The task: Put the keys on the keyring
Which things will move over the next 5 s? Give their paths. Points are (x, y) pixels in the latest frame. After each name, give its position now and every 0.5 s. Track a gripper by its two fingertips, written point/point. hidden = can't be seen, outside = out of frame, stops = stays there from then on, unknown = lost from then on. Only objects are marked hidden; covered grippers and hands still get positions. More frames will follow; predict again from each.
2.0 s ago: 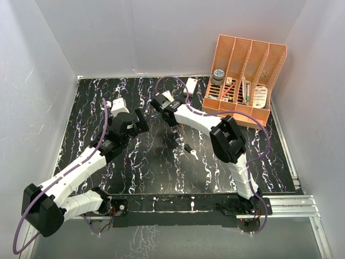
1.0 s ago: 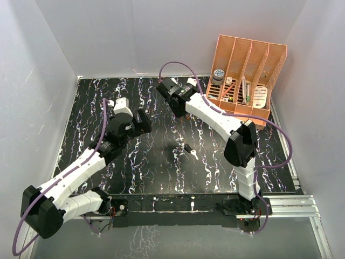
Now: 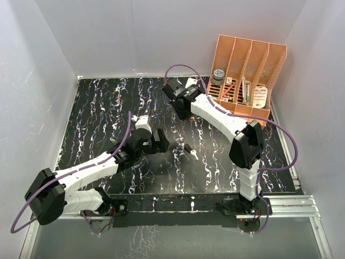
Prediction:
silver key with black tag: (191, 151) (191, 151) (191, 151) hidden hidden hidden hidden hidden (182, 154) stops
robot's left gripper: (151, 143)/(168, 142) (160, 146)/(177, 146) (176, 149)/(187, 151) (185, 148)/(193, 151) (189, 148)/(197, 151) (191, 148)/(197, 150) (187, 149)/(188, 150) (172, 141)/(182, 144) (169, 145)/(183, 148) (166, 146)/(179, 147) (168, 149)/(180, 149)

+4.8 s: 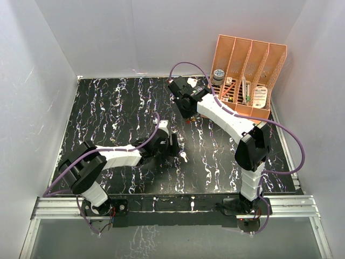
silver key with black tag: (182, 154) (182, 154) (182, 154) (182, 154) (183, 154) (183, 154) (183, 154) (181, 153) (177, 146) (174, 136) (172, 129)
robot's left gripper: (167, 148)/(179, 149) (171, 149)/(181, 149) (174, 150)/(182, 150) (176, 151)/(179, 151) (175, 152)/(178, 151) (176, 150)/(178, 150) (176, 151)/(178, 151) (177, 151)/(177, 151) (171, 139)/(171, 139) (167, 135)/(168, 135) (168, 124)/(168, 124)

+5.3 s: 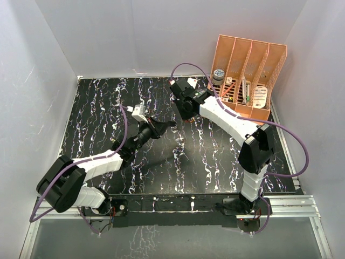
silver key with black tag: (172, 125) (171, 122) (170, 121) stops
orange keyring with red tag: (189, 120) (184, 123) (183, 124) stops

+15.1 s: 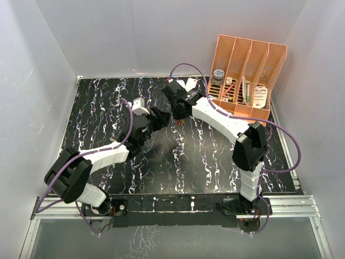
silver key with black tag: (178, 122) (180, 120) (178, 121) (173, 123) (172, 120) (172, 119) (172, 117) (172, 119) (172, 120) stops
orange keyring with red tag: (180, 122) (181, 120) (179, 121) (174, 122) (172, 119) (172, 117) (172, 116) (173, 117) stops
robot's left gripper: (160, 116)/(169, 113) (155, 115)/(165, 111) (154, 116)/(164, 112) (141, 112)/(152, 107) (137, 113)/(149, 109) (139, 114)/(150, 110) (141, 114)/(152, 111) stops
robot's right gripper: (179, 118)/(181, 117) (179, 117)/(181, 116) (178, 118)/(179, 117) (174, 119)/(175, 119) (170, 117)/(171, 117) (170, 112)/(171, 112) (171, 111)/(172, 112) (173, 111)/(173, 112) (173, 111)/(173, 111) (173, 111)/(173, 111) (174, 117)/(174, 117)

